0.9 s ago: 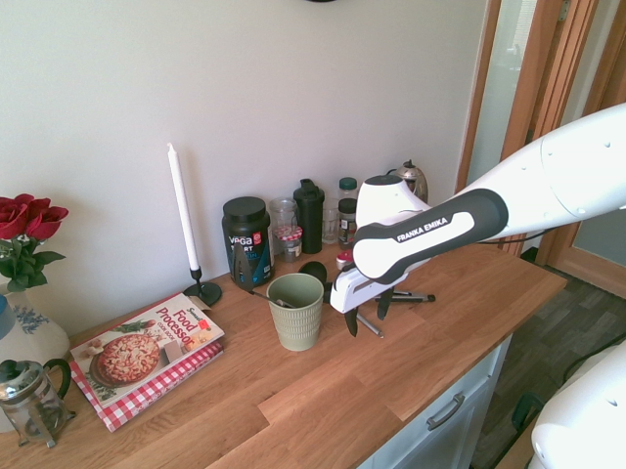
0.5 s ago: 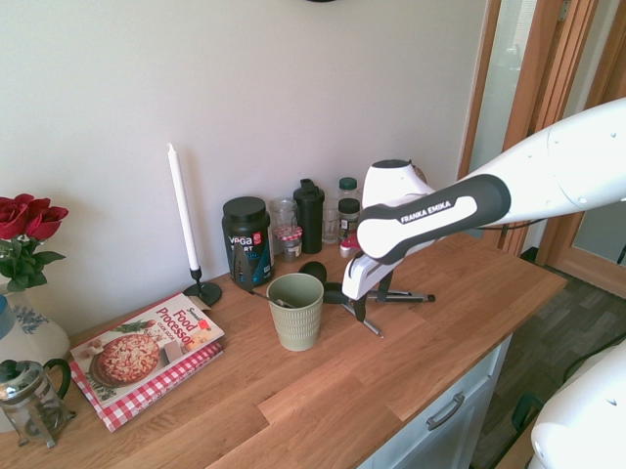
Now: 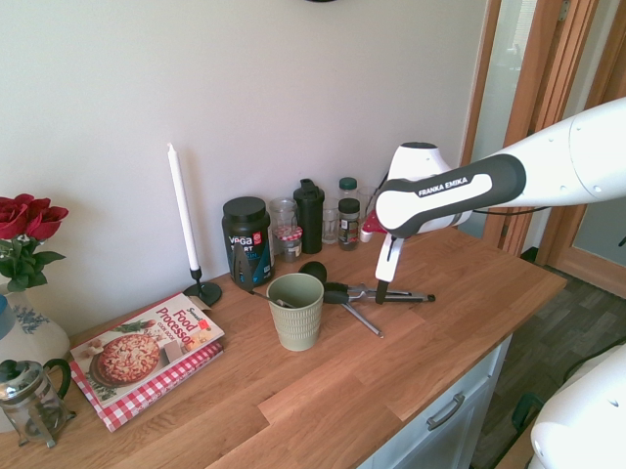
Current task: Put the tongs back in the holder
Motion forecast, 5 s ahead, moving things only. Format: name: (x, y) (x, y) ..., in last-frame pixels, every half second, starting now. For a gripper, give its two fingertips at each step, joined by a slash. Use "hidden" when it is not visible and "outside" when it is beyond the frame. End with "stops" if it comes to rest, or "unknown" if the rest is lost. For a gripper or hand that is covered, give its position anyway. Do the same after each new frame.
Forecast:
black-tipped metal tongs: (374, 295) (374, 295) (372, 297) (372, 297) (371, 297) (372, 295) (367, 281) (353, 249) (338, 217) (311, 202) (279, 194)
robot gripper: (379, 304)/(383, 288) (376, 308)/(382, 291) (358, 319)/(366, 301) (352, 320)/(361, 301) (349, 316)/(357, 298) (349, 307)/(355, 296) (349, 288)/(352, 282) (344, 252)/(347, 247) (340, 216)/(343, 212) (313, 199)/(317, 195) (278, 188)/(283, 184)

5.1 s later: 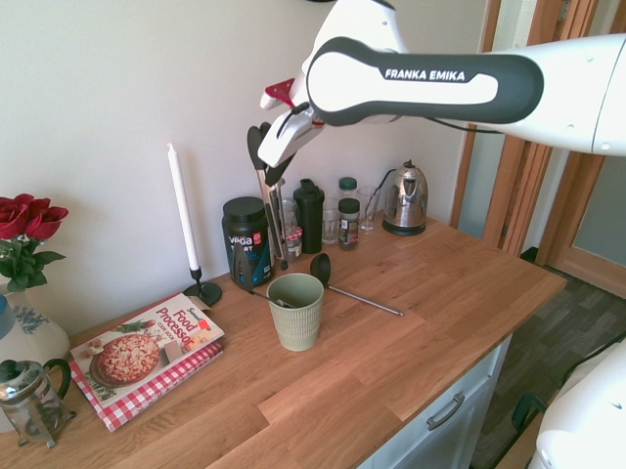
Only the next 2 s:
black-tipped metal tongs: (271, 191) (273, 229) (282, 264) (282, 268) (269, 270)
robot gripper: (269, 186)/(274, 182) (270, 223)/(275, 219) (279, 258)/(284, 254) (280, 263)/(287, 257) (277, 261)/(298, 246)

